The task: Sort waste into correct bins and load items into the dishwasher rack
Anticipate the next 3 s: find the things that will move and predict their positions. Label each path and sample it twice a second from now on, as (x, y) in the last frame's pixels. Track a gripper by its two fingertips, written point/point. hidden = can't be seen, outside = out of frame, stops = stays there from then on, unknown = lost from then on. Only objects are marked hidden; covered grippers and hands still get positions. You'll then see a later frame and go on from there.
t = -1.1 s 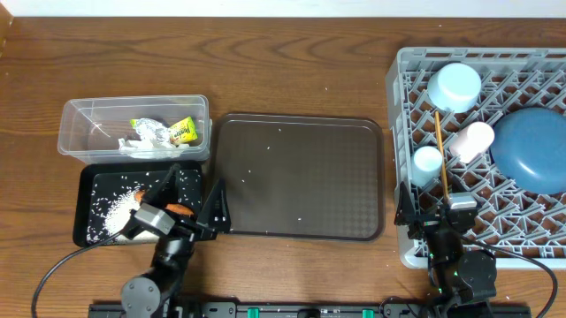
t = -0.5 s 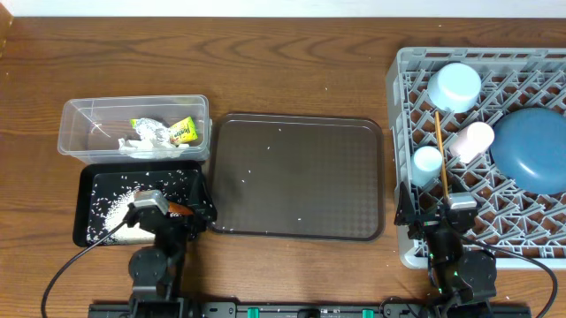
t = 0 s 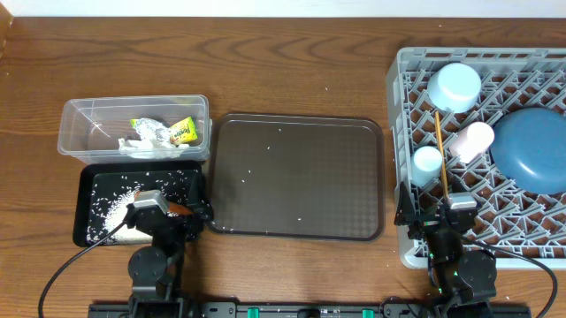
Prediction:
robot's left gripper: (154, 182)/(197, 176) (138, 187)/(182, 174) (150, 181)/(197, 177) stops

